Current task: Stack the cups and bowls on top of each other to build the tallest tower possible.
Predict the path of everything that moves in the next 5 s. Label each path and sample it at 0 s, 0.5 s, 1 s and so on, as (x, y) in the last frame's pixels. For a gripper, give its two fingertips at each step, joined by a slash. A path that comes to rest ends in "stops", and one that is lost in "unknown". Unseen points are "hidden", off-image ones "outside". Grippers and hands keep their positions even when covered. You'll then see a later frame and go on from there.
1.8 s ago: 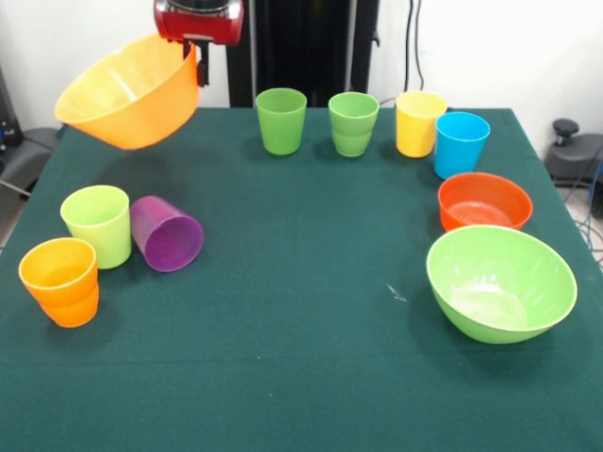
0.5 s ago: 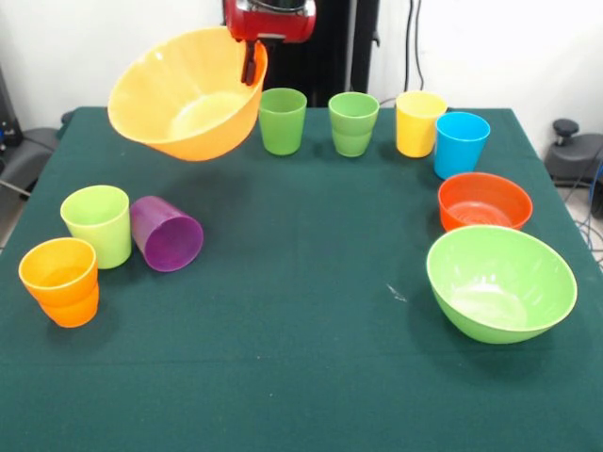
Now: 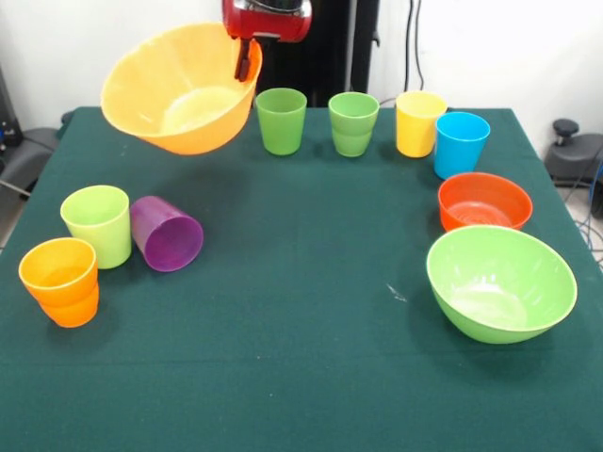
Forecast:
large orange bowl: (183, 89) (178, 82) (193, 84) (206, 90) (214, 98) (226, 113) (247, 132) (267, 147) (275, 155) (279, 163) (277, 173)
gripper: (250, 80)/(250, 80) (245, 75)/(245, 75) (263, 78)/(263, 78) (275, 82)/(275, 82) (288, 90)/(288, 90) (297, 106)/(297, 106) (318, 126)/(318, 126) (334, 138)/(334, 138) (338, 143)/(338, 143) (342, 152)/(342, 152) (341, 163)/(341, 163)

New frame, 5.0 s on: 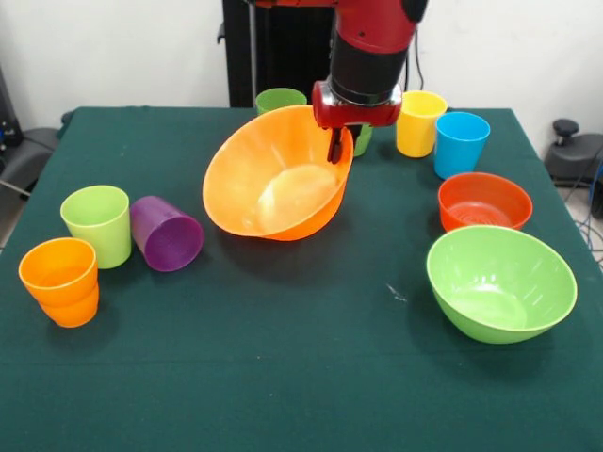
large orange bowl: (278, 173) (271, 176) (270, 180) (273, 180) (273, 180) (269, 181) (266, 181) (270, 184) (271, 185) (268, 185) (279, 195)
gripper: (340, 163)/(340, 163) (335, 168)/(335, 168) (337, 179)/(337, 179) (342, 178)/(342, 178) (340, 178)/(340, 178) (336, 179)/(336, 179) (332, 179)/(332, 179) (344, 179)/(314, 180) (344, 179)/(314, 180) (345, 176)/(314, 176) (351, 150)/(317, 149)

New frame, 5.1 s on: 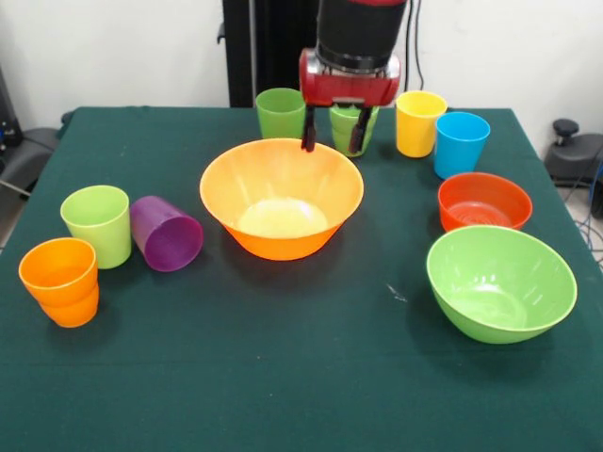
gripper: (351, 152)/(317, 151) (362, 120)/(326, 118) (379, 132)/(344, 131) (387, 141)/(353, 140) (413, 134)/(376, 135) (452, 118)/(415, 123) (477, 108)/(442, 116) (475, 120)/(442, 130) (459, 121)/(427, 132) (461, 84)/(429, 95) (476, 80)/(445, 92)

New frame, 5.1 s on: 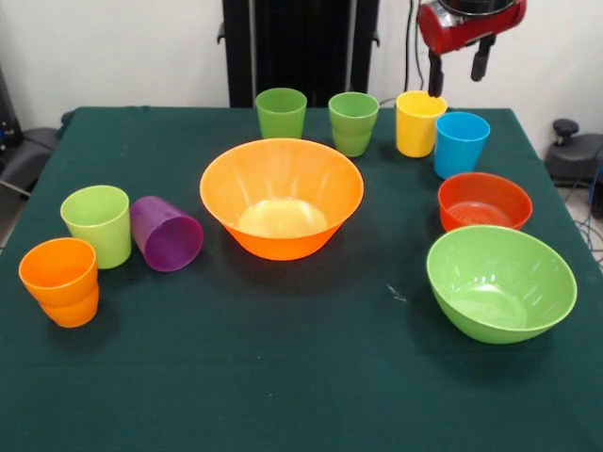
gripper: (474, 80)/(443, 91) (467, 78)/(437, 89) (455, 80)/(425, 91) (448, 89)/(420, 101) (445, 106)/(419, 118) (445, 111)/(419, 124) (445, 109)/(420, 122) (443, 106)/(418, 119) (446, 114)/(422, 127) (448, 120)/(425, 133) (442, 122)/(420, 135)

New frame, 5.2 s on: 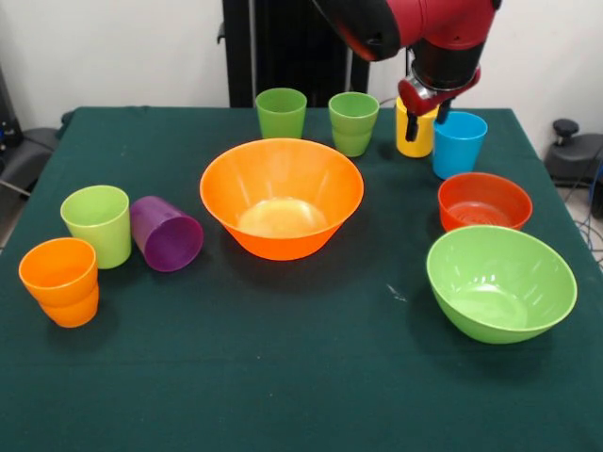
blue cup: (458, 145) (453, 146) (453, 145) (451, 145) (451, 145) (453, 147) (444, 143) (447, 144) stops
gripper: (441, 124)/(419, 137) (448, 124)/(427, 136) (453, 124)/(432, 137) (445, 133)/(425, 146) (441, 143)/(419, 155) (443, 151)/(421, 163) (433, 157)/(414, 166) (427, 161)/(426, 161) stops

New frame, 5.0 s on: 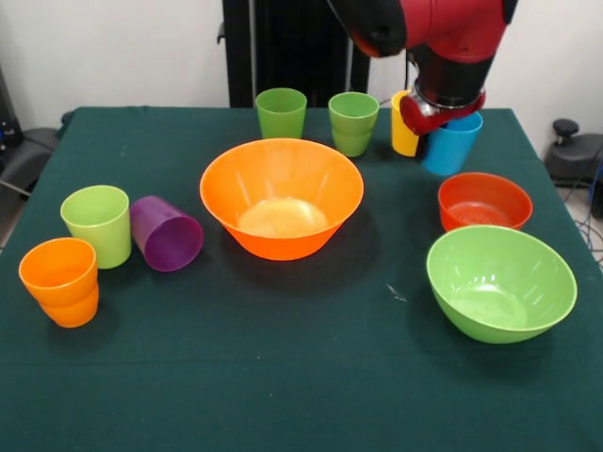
blue cup: (451, 141) (456, 121) (466, 84) (440, 70) (397, 72) (367, 86) (343, 102) (318, 104) (302, 115) (308, 135) (316, 146)
gripper: (428, 158)/(428, 158) (429, 138)/(429, 138) (441, 105)/(441, 105) (414, 86)/(414, 86) (370, 88)/(370, 88) (340, 102)/(340, 102) (319, 117)/(319, 117) (289, 120)/(289, 120) (280, 131)/(280, 131) (286, 152)/(286, 152) (297, 164)/(297, 164)

